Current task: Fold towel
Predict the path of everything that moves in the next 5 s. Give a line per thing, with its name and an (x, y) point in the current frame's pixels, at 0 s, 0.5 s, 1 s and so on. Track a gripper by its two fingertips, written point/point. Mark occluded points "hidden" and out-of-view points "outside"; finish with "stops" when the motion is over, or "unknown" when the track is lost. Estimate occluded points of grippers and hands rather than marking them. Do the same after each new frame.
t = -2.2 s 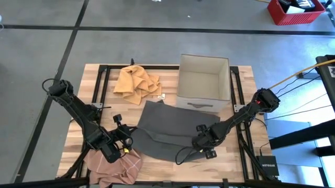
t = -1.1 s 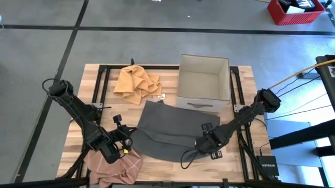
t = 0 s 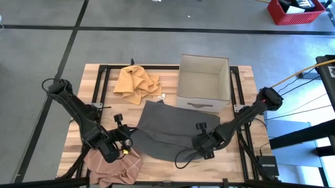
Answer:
gray towel: (172, 133) (173, 125) (176, 111) (165, 98) (169, 85) (169, 80) (171, 76) (173, 73) (173, 79) (173, 117) (172, 135)
robot's left gripper: (138, 128)/(138, 129) (135, 121)/(135, 121) (120, 91)/(120, 91) (107, 68)/(107, 68) (98, 45)/(98, 45) (98, 45)/(98, 45) (102, 47)/(102, 47) (98, 37)/(98, 37) (102, 57)/(102, 57) (113, 125)/(113, 125) (104, 126)/(104, 126)
robot's right gripper: (198, 142)/(197, 141) (202, 118)/(202, 118) (219, 84)/(219, 84) (232, 63)/(233, 62) (246, 43)/(246, 43) (247, 42)/(247, 42) (255, 35)/(255, 35) (259, 31)/(259, 31) (252, 40)/(253, 40) (238, 102)/(238, 102) (241, 110)/(241, 109)

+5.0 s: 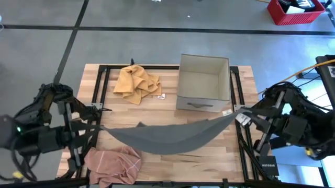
gray towel: (172, 135) (171, 126) (176, 112) (172, 91) (175, 95) (171, 130) (175, 131) (173, 117) (170, 111) (170, 116) (172, 123)
robot's left gripper: (104, 126)/(104, 126) (100, 101)/(100, 101) (113, 83)/(114, 83) (108, 62)/(108, 62) (110, 98)/(110, 98) (91, 127)/(91, 127) (94, 105)/(94, 105) (110, 77)/(110, 77) (110, 71)/(110, 71) (123, 89)/(123, 89) (126, 110)/(127, 110)
robot's right gripper: (241, 110)/(241, 109) (247, 87)/(247, 87) (245, 66)/(245, 66) (245, 47)/(245, 47) (247, 80)/(247, 80) (258, 113)/(259, 113) (259, 86)/(259, 86) (248, 58)/(248, 57) (232, 70)/(232, 69) (216, 93)/(216, 92) (212, 99)/(213, 99)

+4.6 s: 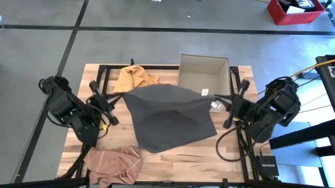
gray towel: (170, 117) (173, 124) (172, 128) (170, 129) (171, 130) (173, 142) (176, 153) (176, 148) (175, 134) (175, 128) (176, 135)
robot's left gripper: (125, 94)/(125, 94) (127, 114)/(127, 114) (134, 124)/(134, 124) (142, 134)/(142, 134) (148, 136)/(148, 136) (148, 150)/(148, 150) (146, 162)/(146, 162) (145, 129)/(145, 129) (129, 88)/(129, 88) (130, 85)/(130, 85) (129, 103)/(129, 103)
robot's right gripper: (214, 96)/(214, 96) (213, 100)/(213, 100) (209, 108)/(209, 108) (205, 125)/(205, 125) (209, 126)/(209, 126) (211, 144)/(211, 144) (215, 163)/(215, 162) (204, 127)/(204, 127) (215, 88)/(215, 88) (221, 79)/(221, 79) (213, 100)/(213, 100)

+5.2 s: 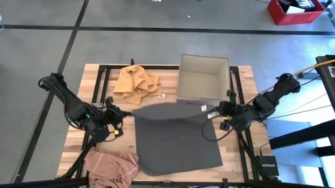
gray towel: (177, 138) (176, 142) (180, 143) (181, 144) (181, 144) (182, 145) (182, 145) (182, 145) (182, 145) (181, 144) (179, 142)
robot's left gripper: (131, 114)/(131, 114) (136, 139)/(136, 139) (140, 150)/(140, 151) (142, 147)/(142, 147) (142, 157)/(142, 157) (144, 167)/(144, 167) (143, 166)/(143, 166) (143, 165)/(143, 167) (140, 169)/(140, 175) (144, 155)/(145, 159) (143, 150)/(144, 155)
robot's right gripper: (212, 110)/(213, 110) (216, 133)/(216, 133) (219, 134)/(219, 134) (220, 121)/(220, 120) (222, 146)/(222, 146) (228, 156)/(228, 155) (228, 160)/(228, 160) (228, 161)/(229, 159) (224, 169)/(225, 163) (196, 150)/(196, 144) (197, 150)/(197, 144)

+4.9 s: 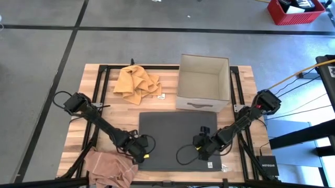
gray towel: (180, 142) (179, 142) (181, 143) (182, 143) (181, 143) (181, 143) (181, 143) (181, 143) (181, 142) (181, 139) (180, 131)
robot's left gripper: (140, 147)/(141, 151) (141, 155)/(142, 160) (147, 149)/(147, 154) (149, 134)/(149, 142) (145, 134)/(145, 143) (144, 135)/(144, 143) (144, 135)/(144, 143) (143, 136)/(143, 142) (142, 137)/(142, 138) (143, 136)/(143, 136) (141, 120)/(141, 120)
robot's right gripper: (196, 148)/(196, 142) (197, 155)/(197, 149) (207, 157)/(207, 151) (202, 146)/(203, 139) (211, 148)/(212, 138) (216, 145)/(216, 135) (215, 145)/(215, 135) (215, 144)/(215, 136) (215, 141)/(215, 141) (217, 140)/(217, 140) (218, 127)/(218, 127)

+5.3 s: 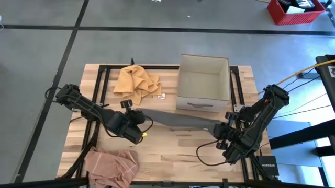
gray towel: (179, 121) (179, 133) (178, 125) (176, 127) (173, 134) (171, 141) (170, 142) (170, 142) (167, 143) stops
robot's left gripper: (139, 114)/(139, 114) (138, 129)/(138, 129) (138, 110)/(138, 110) (138, 136)/(138, 136) (136, 149)/(136, 150) (143, 142)/(143, 148) (142, 130)/(143, 136) (138, 128)/(139, 133) (150, 130)/(151, 135) (163, 133)/(163, 139) (163, 135)/(163, 140)
robot's right gripper: (216, 125)/(216, 125) (217, 139)/(217, 139) (215, 119)/(215, 119) (214, 142)/(214, 142) (216, 153)/(216, 151) (211, 152)/(212, 146) (196, 139)/(196, 134) (202, 140)/(203, 136) (201, 146)/(202, 142) (207, 148)/(211, 144) (203, 145)/(207, 142)

